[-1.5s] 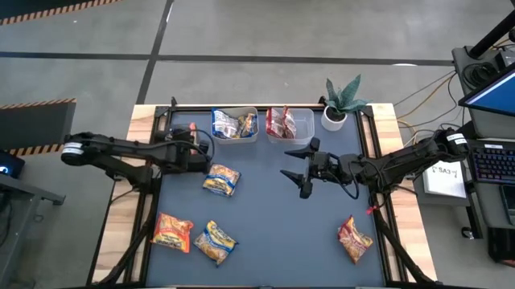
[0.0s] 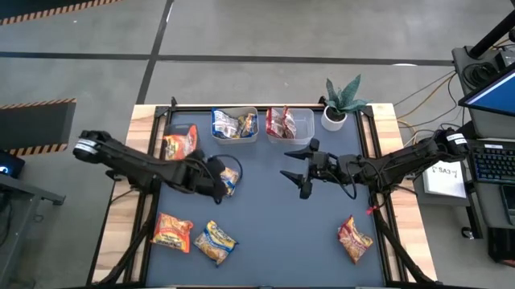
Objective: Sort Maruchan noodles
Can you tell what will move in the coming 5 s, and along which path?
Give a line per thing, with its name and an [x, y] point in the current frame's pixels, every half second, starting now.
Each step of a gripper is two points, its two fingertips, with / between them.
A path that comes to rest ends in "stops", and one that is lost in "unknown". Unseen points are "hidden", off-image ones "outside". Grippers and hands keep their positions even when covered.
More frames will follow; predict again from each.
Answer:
blue and yellow noodle packet: [221, 181] [228, 183] [234, 186] stops
robot's left gripper: [221, 168]/[221, 168] [227, 179]/[227, 179] [243, 184]/[243, 184] [232, 195]/[232, 195] [229, 195]/[229, 195] stops
robot's right gripper: [281, 170]/[284, 154] [281, 170]/[284, 154] [281, 176]/[284, 163] [275, 185]/[281, 177] [258, 185]/[265, 177] [250, 188]/[258, 180] [248, 187]/[256, 180] [247, 188]/[254, 179] [246, 187]/[252, 178] [243, 186]/[249, 177] [237, 194]/[240, 185]

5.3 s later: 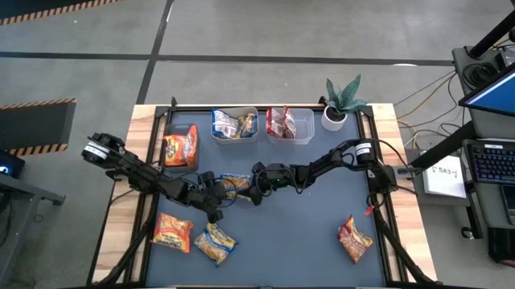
blue and yellow noodle packet: [236, 186] [236, 187] [235, 187] [234, 186] [240, 172] [247, 135] [240, 110] [239, 112] [238, 114] [239, 116] [241, 119]
robot's left gripper: [226, 196]/[226, 196] [227, 196]/[227, 196] [227, 196]/[228, 198] [227, 191]/[228, 198] [224, 171]/[225, 176] [218, 160]/[219, 164] [211, 155]/[212, 160] stops
robot's right gripper: [238, 193]/[240, 186] [238, 192]/[240, 187] [238, 191]/[240, 187] [238, 190]/[239, 186] [240, 176]/[242, 172] [247, 140]/[252, 137] [239, 115]/[245, 113] [236, 115]/[241, 114] stops

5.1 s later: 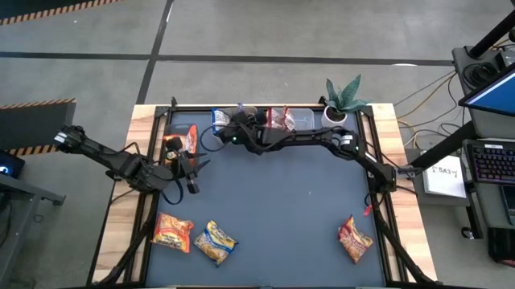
dark red noodle packet: [354, 239] [354, 239] [354, 239] [354, 239] [350, 239] [334, 230] [312, 214] [291, 197] [288, 196] stops
robot's left gripper: [208, 154]/[210, 159] [209, 155]/[210, 160] [212, 157]/[213, 162] [213, 158]/[215, 162] [213, 158]/[215, 162] [214, 157]/[215, 162] [221, 166]/[223, 171] [235, 174]/[236, 179] [248, 181]/[249, 186] [257, 186]/[258, 191] [261, 189]/[262, 194]
robot's right gripper: [234, 117]/[241, 113] [242, 143]/[247, 137] [285, 210]/[287, 206] [346, 225]/[347, 225] [361, 237]/[361, 237] [305, 198]/[305, 198] [313, 201]/[313, 201] [313, 198]/[313, 198] [300, 182]/[300, 182] [293, 179]/[293, 179] [290, 177]/[290, 177]

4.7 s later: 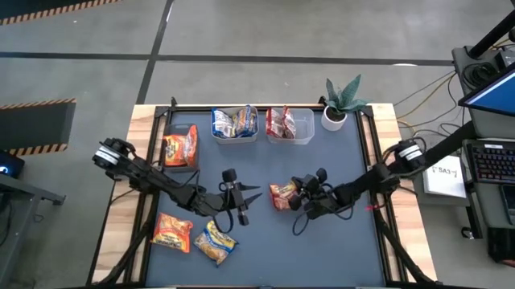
robot's left gripper: [260, 188]/[262, 193] [261, 189]/[262, 194] [270, 192]/[271, 197] [276, 196]/[278, 200] [268, 195]/[269, 200] [272, 192]/[273, 197] [276, 187]/[277, 191] [274, 188]/[275, 192] stops
robot's right gripper: [292, 179]/[292, 179] [288, 176]/[288, 176] [286, 180]/[286, 180] [286, 183]/[286, 183] [287, 180]/[287, 180] [294, 188]/[294, 188] [306, 183]/[308, 181] [304, 178]/[309, 175] [299, 188]/[306, 183] [288, 193]/[294, 187] [280, 197]/[284, 192]

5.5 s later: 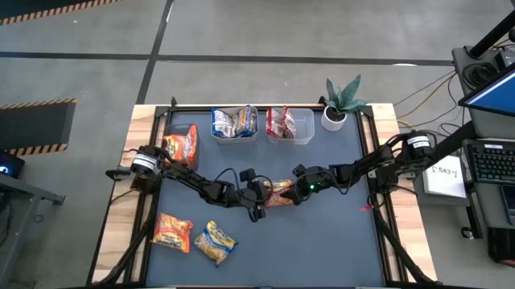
dark red noodle packet: [278, 193] [277, 193] [266, 177] [267, 148] [296, 109] [300, 112] [304, 121] stops
robot's left gripper: [270, 188]/[271, 193] [271, 187]/[272, 192] [258, 173]/[260, 178] [235, 161]/[237, 166] [233, 158]/[235, 163] [233, 159]/[235, 164] [233, 160]/[235, 165] [233, 160]/[235, 165] [233, 160]/[235, 165] [233, 162]/[234, 167] [235, 205]/[234, 210]
robot's right gripper: [280, 196]/[283, 192] [280, 194]/[282, 191] [270, 182]/[272, 179] [265, 156]/[268, 151] [294, 121]/[300, 117] [300, 109]/[306, 106] [304, 121]/[310, 117] [298, 124]/[303, 120] [294, 122]/[302, 116] [289, 117]/[297, 109] [277, 150]/[281, 139]

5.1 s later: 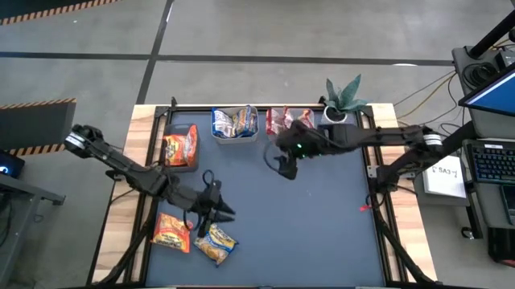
blue and yellow noodle packet: [216, 242] [216, 242] [216, 242] [217, 242] [220, 242] [221, 226] [222, 206] stops
robot's left gripper: [235, 214]/[234, 219] [216, 249]/[216, 253] [215, 257]/[215, 257] [218, 246]/[218, 246] [226, 219]/[226, 219] [217, 245]/[217, 245] [225, 208]/[225, 208] [212, 210]/[212, 210] stops
robot's right gripper: [275, 156]/[278, 145] [275, 158]/[278, 146] [275, 159]/[278, 146] [276, 160]/[279, 148] [276, 164]/[279, 152] [279, 181]/[280, 169] [278, 183]/[279, 172] [263, 185]/[265, 175] [238, 190]/[239, 184] [232, 194]/[233, 190] [237, 198]/[241, 189]

